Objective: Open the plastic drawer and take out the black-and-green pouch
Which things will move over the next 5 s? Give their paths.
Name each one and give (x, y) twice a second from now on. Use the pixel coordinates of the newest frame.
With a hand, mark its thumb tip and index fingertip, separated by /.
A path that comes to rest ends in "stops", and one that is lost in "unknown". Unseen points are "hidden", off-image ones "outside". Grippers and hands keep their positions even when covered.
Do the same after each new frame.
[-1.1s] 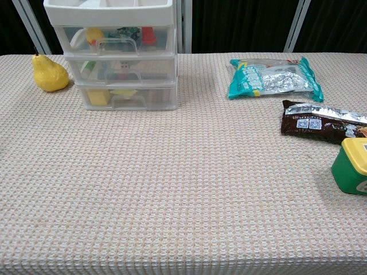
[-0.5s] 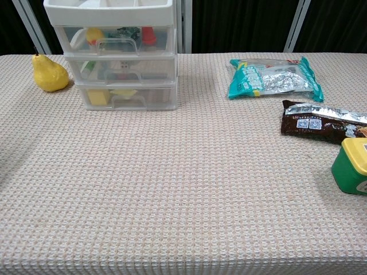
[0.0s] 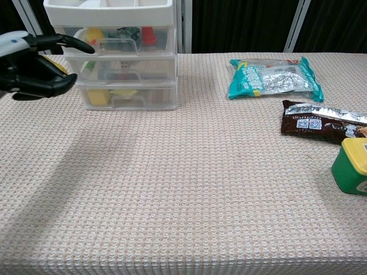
clear plastic drawer: (116, 40) (116, 40) (117, 40) (117, 39) (116, 38) (114, 43) (112, 47) (112, 47) (111, 49) (108, 56) (104, 64)
black-and-green toy tank: (126, 36) (126, 36) (126, 35) (126, 34) (126, 33) (124, 38) (122, 42) (122, 42) (122, 44) (120, 49) (119, 57)
left robot hand: (75, 76)/(93, 51) (115, 73)/(124, 49) (126, 71)/(131, 49) (129, 67)/(135, 50) (124, 62)/(134, 50) (122, 71)/(132, 57) (115, 86)/(124, 65) (89, 81)/(97, 43) (78, 68)/(86, 27) (84, 76)/(92, 53) (77, 95)/(88, 66)

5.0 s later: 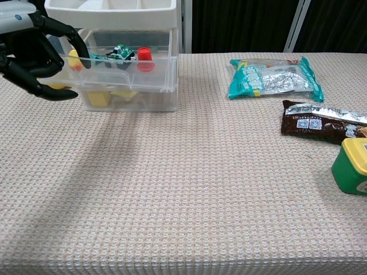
black-and-green toy tank: (119, 57) (118, 59) (118, 59) (117, 59) (118, 58) (123, 60) (121, 56) (104, 45) (90, 105) (126, 163) (141, 186)
left robot hand: (77, 95)/(88, 66) (57, 93)/(83, 31) (77, 44)/(98, 8) (109, 52)/(134, 25) (110, 63)/(135, 40) (111, 68)/(133, 48) (113, 64)/(131, 46) (93, 55)/(114, 33) (73, 119)/(103, 91) (103, 164)/(132, 131) (102, 166)/(134, 116)

